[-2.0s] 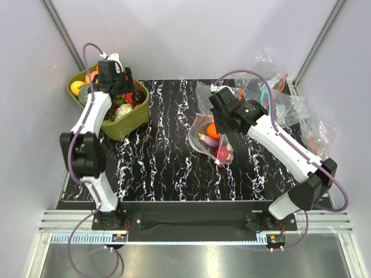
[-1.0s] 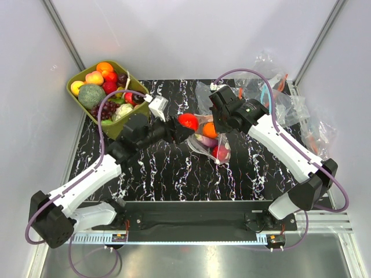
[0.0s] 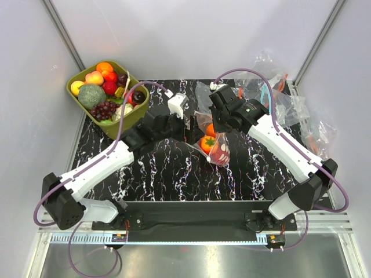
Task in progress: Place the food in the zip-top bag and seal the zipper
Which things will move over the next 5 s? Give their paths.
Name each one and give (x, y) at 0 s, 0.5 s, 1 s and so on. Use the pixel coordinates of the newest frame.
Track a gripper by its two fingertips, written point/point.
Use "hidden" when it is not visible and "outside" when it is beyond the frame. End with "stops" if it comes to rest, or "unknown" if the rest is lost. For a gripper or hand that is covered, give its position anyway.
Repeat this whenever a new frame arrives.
dark purple plum: (139, 97) hidden (139, 97) (139, 97) (137, 96) (141, 94) (176, 106) (202, 135) (203, 140) (198, 142) (199, 142)
robot's left gripper: (186, 126)/(203, 133) (131, 87)/(151, 85) (121, 97)/(139, 94) (132, 100)/(146, 97) (132, 102)/(142, 100) (135, 93)/(146, 92) (180, 114)/(190, 118) (198, 136)/(208, 141) (195, 132)/(212, 139) (182, 128)/(199, 136) (182, 141)/(191, 144)

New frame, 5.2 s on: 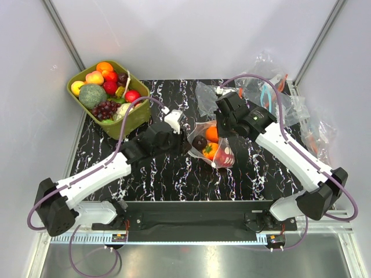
clear zip-top bag with white dots: (212, 144) (200, 143) (196, 141) (205, 140) (211, 141) (210, 145) stops
orange-red tomato: (212, 151) (200, 149) (196, 149) (210, 148) (215, 150) (211, 153) stops
dark purple plum: (199, 142) hidden hidden hidden (219, 136) hidden hidden hidden hidden hidden hidden
orange: (213, 134) (189, 136) (178, 135) (203, 133) (215, 133) (213, 134) stops
purple eggplant: hidden hidden (182, 145) (198, 140) (207, 140) (206, 142) stops
round red fruit: (225, 159) (203, 162) (191, 163) (209, 160) (222, 159) (224, 160) stops
robot's left gripper: (184, 144)/(191, 146) (190, 145)/(190, 145) (197, 131)/(197, 131) (180, 121)/(194, 125) (120, 93)/(138, 86) (105, 77)/(123, 69) (99, 79)/(119, 76) (104, 83)/(122, 88) (116, 81)/(116, 82) (103, 80)/(120, 83) (103, 85)/(119, 87)

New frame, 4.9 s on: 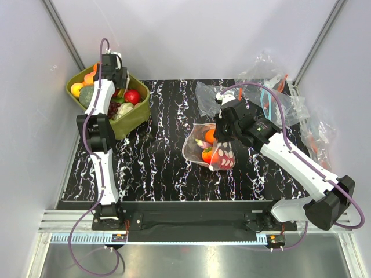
robot's left gripper: (102, 85)/(118, 86) (108, 87)/(118, 87) (108, 80)/(125, 80) (105, 85)/(124, 86) (102, 88)/(119, 88) (103, 86)/(119, 84) (104, 86)/(119, 83) (108, 86)/(121, 84) (105, 89)/(123, 87) (104, 90)/(122, 90) (104, 84)/(123, 85)

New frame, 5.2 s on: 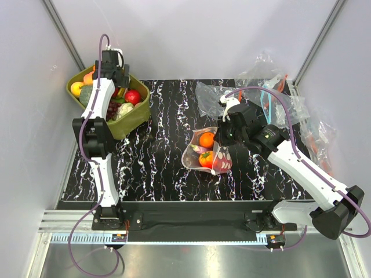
red apple: (112, 91) hidden hidden (114, 92) (122, 90) (151, 90) (186, 127) (192, 141) (194, 150) (194, 152) (195, 155)
robot's left gripper: (101, 82)/(120, 84) (103, 87)/(120, 90) (102, 87)/(119, 90) (106, 89)/(116, 90) (115, 85)/(126, 85) (145, 82)/(157, 84) (184, 119)/(192, 127) (192, 135)/(200, 142) (186, 128)/(202, 140) (160, 131)/(180, 135) (164, 143)/(182, 144)

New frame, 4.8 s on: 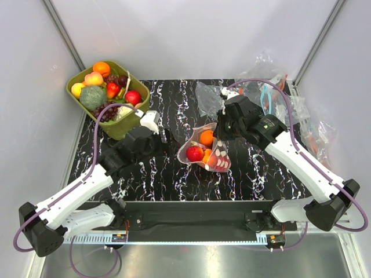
clear zip-top bag with white dots: (206, 149) (206, 150) (199, 149) (190, 149) (183, 151) (181, 153) (184, 155) (189, 160) (189, 168) stops
orange-red tomato: (210, 158) (209, 158) (201, 159) (191, 161) (187, 165) (185, 168) (187, 167) (193, 173) (197, 179) (199, 178) (200, 174)
red apple: (195, 153) (194, 155) (190, 150) (184, 145) (178, 145) (177, 147) (179, 149) (184, 156) (183, 164) (180, 166) (179, 166)
orange: (207, 138) (207, 139) (197, 140) (188, 140) hidden hidden hidden hidden (170, 167) (169, 169) (168, 172)
purple eggplant: (201, 148) (200, 149) (199, 149) hidden (170, 159) (170, 158) (173, 157) (178, 162) (176, 172) (173, 177) (175, 177)
round red fruit: (221, 163) (220, 164) (210, 164) (195, 167) (185, 171) (181, 173) (183, 175) (191, 184) (197, 191) (198, 189) (200, 184)
robot's left gripper: (162, 143)/(180, 144) (169, 143)/(185, 145) (181, 148)/(181, 148) (180, 138)/(180, 138) (177, 140)/(177, 140) (178, 138)/(178, 138) (174, 134)/(180, 134) (148, 117)/(169, 123) (150, 122)/(167, 141) (172, 136)/(176, 161) (180, 148)/(181, 155)
robot's right gripper: (214, 134)/(214, 134) (214, 135)/(214, 135) (207, 137)/(207, 137) (186, 139)/(187, 139) (181, 157)/(195, 151) (176, 165)/(190, 155) (187, 155)/(187, 155) (193, 155)/(193, 155) (194, 164)/(194, 164) (194, 165)/(194, 165) (194, 161)/(194, 161)

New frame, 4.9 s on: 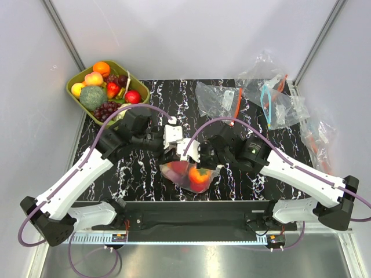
clear zip-top bag with white dots: (190, 171) (188, 169) (183, 169) (180, 168) (178, 167) stops
orange-red tomato: (199, 174) (201, 171) (196, 168) (190, 166) (184, 166) (184, 165) (184, 164) (185, 165) (187, 167) stops
red apple: (179, 166) (180, 166) (175, 166) (171, 165) (167, 164) (166, 163) (166, 162) (169, 163) (171, 163) stops
orange: (168, 171) (169, 174) (166, 176) (163, 176) (159, 174) (158, 174) (158, 174) (160, 174) (163, 174) stops
purple eggplant: (174, 177) (178, 178) (175, 179) (171, 178) (167, 177) (166, 176) (166, 175) (167, 174) stops
round red fruit: (199, 184) (202, 181) (199, 178) (196, 177) (192, 175) (192, 174) (191, 173) (194, 176) (196, 177) stops
robot's left gripper: (180, 144)/(181, 159) (181, 153)/(181, 153) (174, 155)/(174, 155) (168, 152)/(168, 152) (166, 153)/(166, 153) (164, 151)/(164, 151) (164, 150)/(164, 150) (169, 138)/(175, 149) (190, 136)/(193, 150) (205, 149)/(205, 160) (208, 152)/(208, 158)
robot's right gripper: (194, 161)/(194, 161) (194, 163)/(195, 154) (198, 149)/(208, 131) (200, 166)/(207, 150) (199, 159)/(201, 152) (199, 163)/(203, 154) (198, 157)/(198, 157) (199, 156)/(199, 156) (202, 158)/(202, 158) stops

